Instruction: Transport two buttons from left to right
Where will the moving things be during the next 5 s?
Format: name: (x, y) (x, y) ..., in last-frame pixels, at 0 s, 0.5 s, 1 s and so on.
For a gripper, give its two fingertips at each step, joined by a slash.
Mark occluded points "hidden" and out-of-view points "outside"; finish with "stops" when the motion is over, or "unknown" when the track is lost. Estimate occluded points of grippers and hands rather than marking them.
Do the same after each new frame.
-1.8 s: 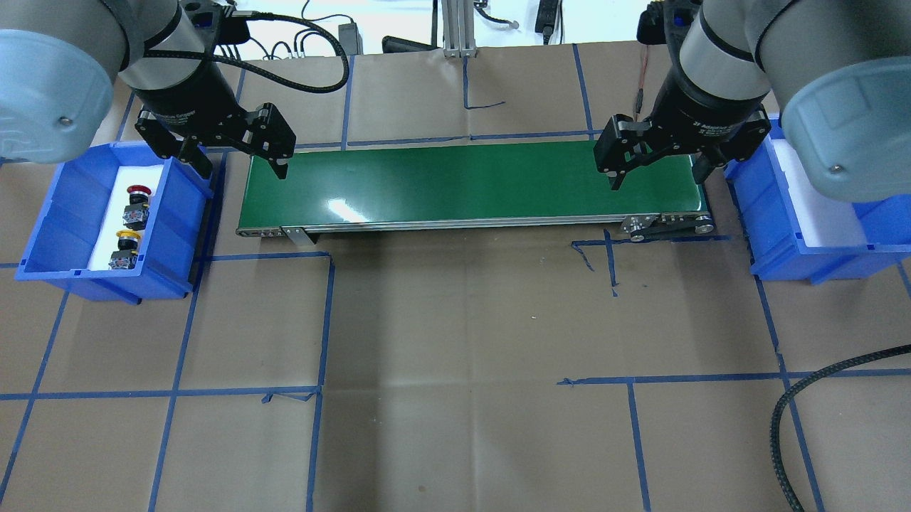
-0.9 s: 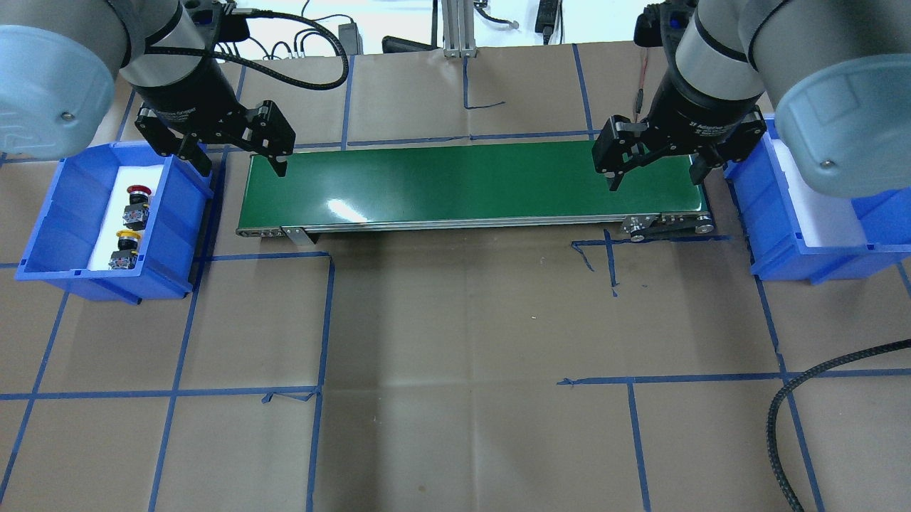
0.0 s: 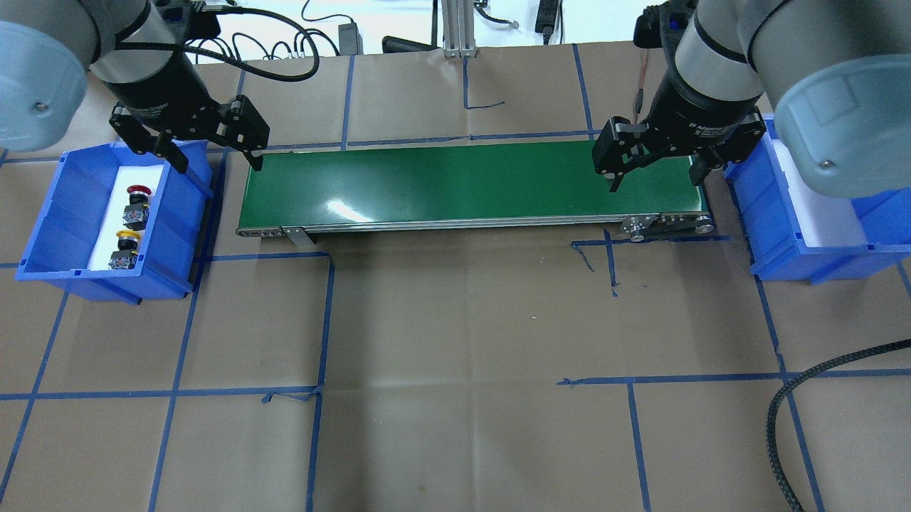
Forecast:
yellow-capped push button: (125, 250) (125, 250) (125, 250) (125, 250) (125, 250) (125, 250) (125, 250) (125, 250) (117, 244) (81, 215) (76, 176)
robot's left gripper: (190, 168)/(258, 165) (100, 178)/(164, 175) (26, 201)/(85, 195) (37, 211)/(93, 205) (65, 222)/(118, 217) (96, 236)/(144, 232) (111, 248)/(157, 244) (125, 247)/(148, 246) (121, 240)/(138, 239) (81, 207)/(99, 206) (71, 174)/(90, 173)

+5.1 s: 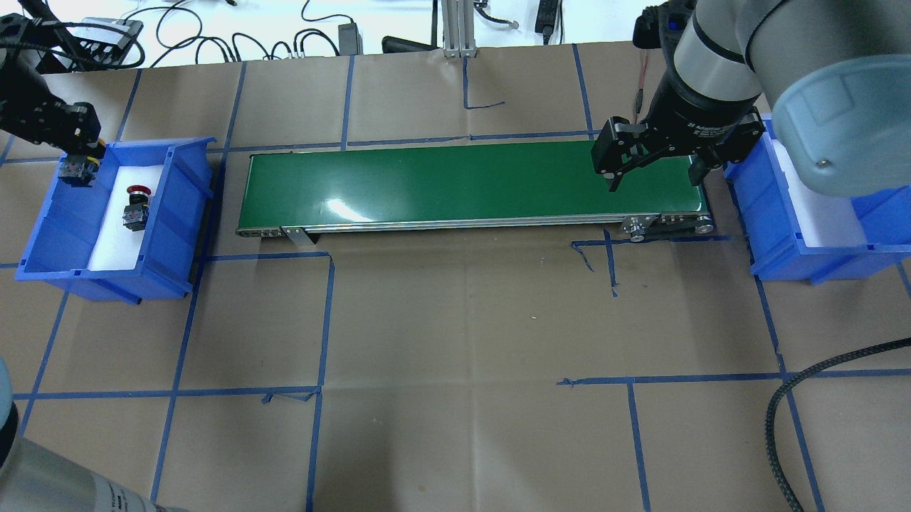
yellow-capped push button: (81, 164) (171, 144) (261, 125) (286, 140) (308, 157) (329, 174) (342, 174) (355, 173) (367, 172) (379, 172) (391, 172)
robot's left gripper: (83, 154)/(102, 153) (165, 102)/(185, 100) (258, 116)/(277, 114) (305, 142)/(323, 140) (315, 165)/(332, 163) (302, 161)/(339, 157) (268, 128)/(321, 120) (226, 82)/(283, 75) (158, 80)/(213, 78) (88, 104)/(138, 105) (69, 123)/(118, 122)

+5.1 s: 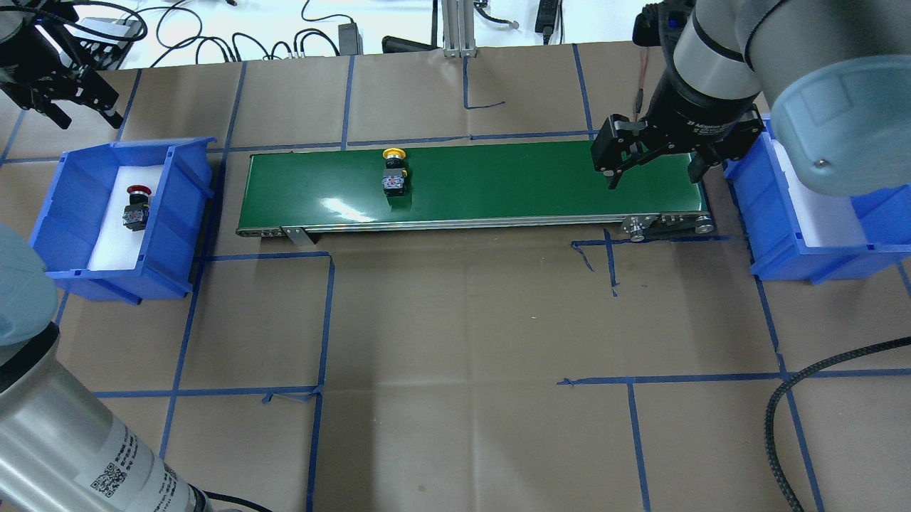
yellow-capped push button: (394, 172) (406, 171) (418, 171) (431, 171) (442, 169) (453, 169) (464, 168) (477, 168) (489, 168) (502, 166) (516, 166)
red-capped push button: (137, 208) (137, 208) (137, 208) (137, 208) (137, 208) (137, 208) (126, 199) (92, 171) (74, 132) (164, 110) (238, 118)
robot's left gripper: (69, 125)/(117, 125) (78, 143)/(125, 142) (99, 174)/(146, 174) (112, 198)/(158, 197) (119, 201)/(163, 200) (130, 204)/(157, 203) (124, 195)/(143, 194) (81, 164)/(102, 163) (68, 126)/(91, 124) (159, 103)/(182, 102) (230, 108)/(254, 106)
robot's right gripper: (613, 181)/(688, 177) (613, 181)/(688, 176) (612, 182)/(686, 177) (612, 182)/(686, 177) (612, 181)/(686, 177) (612, 181)/(686, 177) (612, 181)/(686, 177) (612, 181)/(686, 176) (611, 181)/(686, 176) (602, 161)/(672, 156) (589, 144)/(653, 140)

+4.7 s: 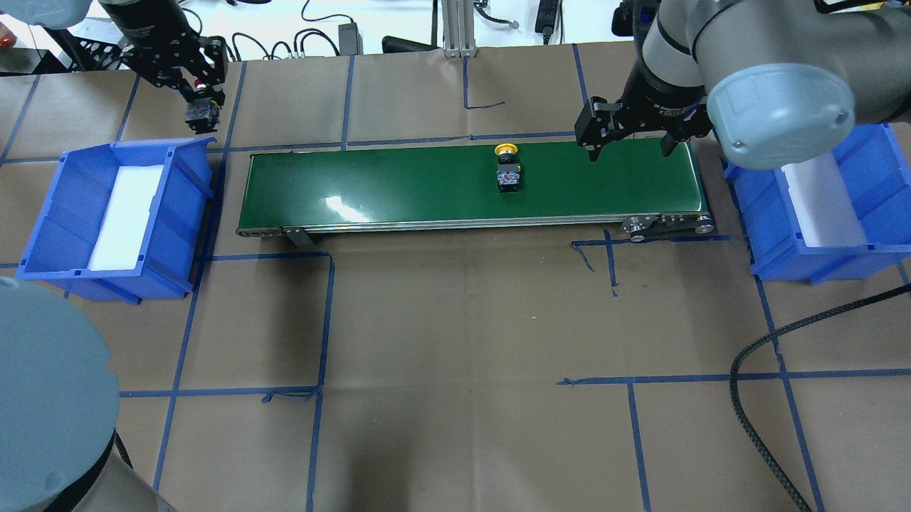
yellow-capped push button: (508, 166) (521, 166) (534, 165) (547, 165) (561, 165) (574, 164) (587, 164) (624, 153) (682, 133) (740, 122) (802, 149)
red-capped push button: (202, 110) (263, 124) (293, 150) (310, 166) (322, 172) (335, 173) (347, 171) (359, 170) (372, 169) (384, 168) (397, 167)
robot's left gripper: (194, 103)/(218, 101) (254, 116)/(277, 114) (290, 147)/(311, 146) (296, 163)/(320, 161) (275, 150)/(324, 144) (246, 129)/(304, 122) (227, 129)/(294, 122) (227, 142)/(294, 136) (225, 151)/(292, 145) (222, 164)/(290, 158) (221, 163)/(289, 157)
robot's right gripper: (595, 154)/(662, 150) (587, 140)/(649, 136) (581, 137)/(640, 134) (573, 142)/(630, 139) (571, 149)/(626, 147) (565, 144)/(617, 143) (564, 155)/(614, 153) (579, 160)/(614, 160) (632, 134)/(654, 134) (738, 107)/(762, 106) (842, 132)/(866, 131)

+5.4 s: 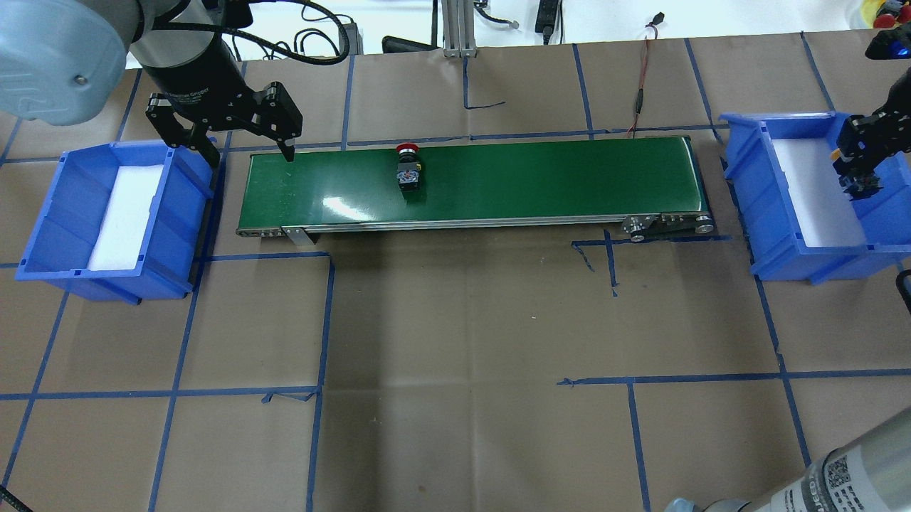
yellow-capped push button: (856, 174) (835, 198) (815, 223) stops
red-capped push button: (408, 166) (422, 166) (435, 165) (448, 164) (462, 164) (476, 163) (489, 163) (503, 162) (517, 161) (531, 161) (544, 160)
robot's right gripper: (840, 168)/(862, 167) (811, 198)/(832, 197) (800, 216)/(821, 215) (804, 224)/(826, 222) (800, 215)/(852, 211) (834, 159)/(896, 160) (780, 79)/(851, 78) (627, 71)/(695, 68) (594, 93)/(659, 89) (615, 96)/(678, 94) (616, 111)/(678, 110)

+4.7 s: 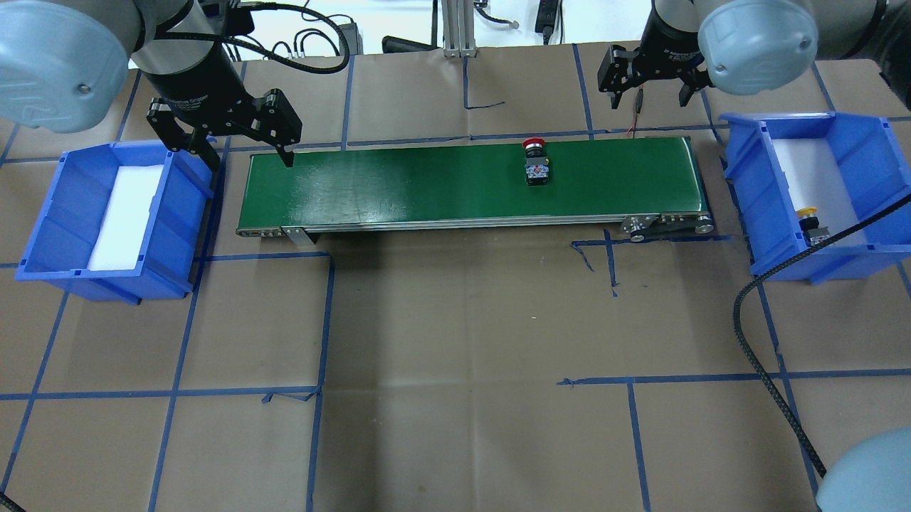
red-capped push button: (537, 161) (550, 160) (563, 159) (576, 159) (590, 158) (603, 158) (628, 155) (695, 123) (806, 75) (839, 110) (821, 145)
robot's right gripper: (617, 102)/(680, 101) (615, 119)/(676, 118) (612, 128)/(672, 127) (591, 141)/(646, 142) (582, 143)/(634, 145) (580, 151)/(629, 152) (601, 169)/(629, 169) (676, 137)/(702, 137) (786, 81)/(816, 81) (826, 116)/(853, 116) (803, 153)/(827, 152)

